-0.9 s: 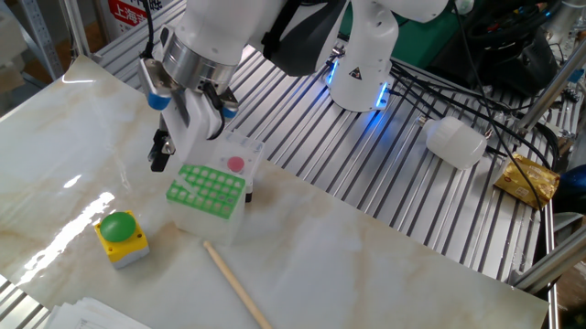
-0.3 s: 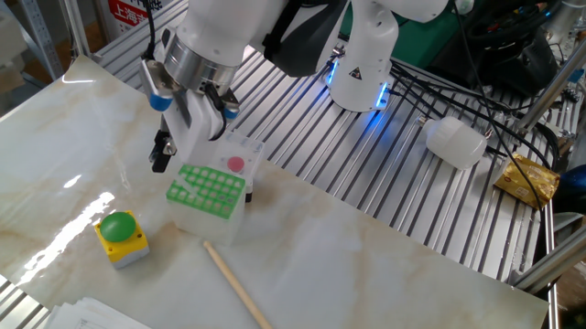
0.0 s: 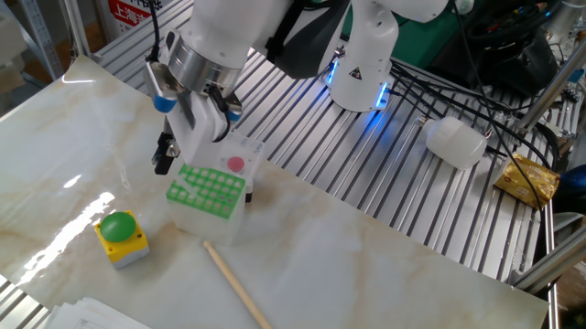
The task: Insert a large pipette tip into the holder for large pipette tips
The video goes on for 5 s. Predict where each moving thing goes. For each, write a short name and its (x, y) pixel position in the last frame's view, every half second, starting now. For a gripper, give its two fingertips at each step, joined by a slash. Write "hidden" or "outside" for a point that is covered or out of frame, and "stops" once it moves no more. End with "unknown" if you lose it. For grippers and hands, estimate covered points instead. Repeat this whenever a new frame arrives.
clear large pipette tip: (179, 182) (182, 184) (184, 185) (186, 185) (188, 187) (190, 188) (190, 189) (199, 200) (202, 208) stops
gripper: (161, 169)/(162, 172) (161, 170)/(163, 173) (164, 171)/(166, 174) (169, 171)/(170, 174) (171, 173)/(172, 176) (173, 174)/(174, 177) (173, 174)/(174, 177) (173, 174)/(174, 177) (173, 174)/(174, 177) (169, 160)/(181, 194) (178, 157)/(191, 191)

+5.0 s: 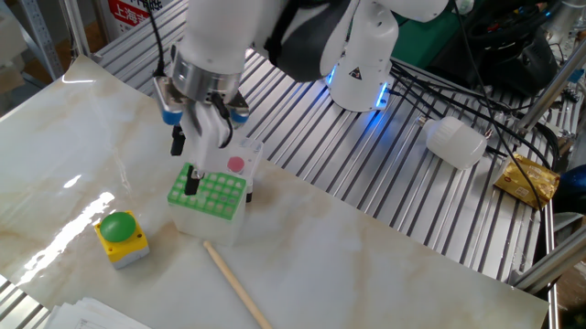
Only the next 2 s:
gripper: (178, 157)/(191, 191) (188, 148)/(206, 182) (199, 133)/(223, 165) (201, 119)/(230, 149) (204, 117)/(233, 145)

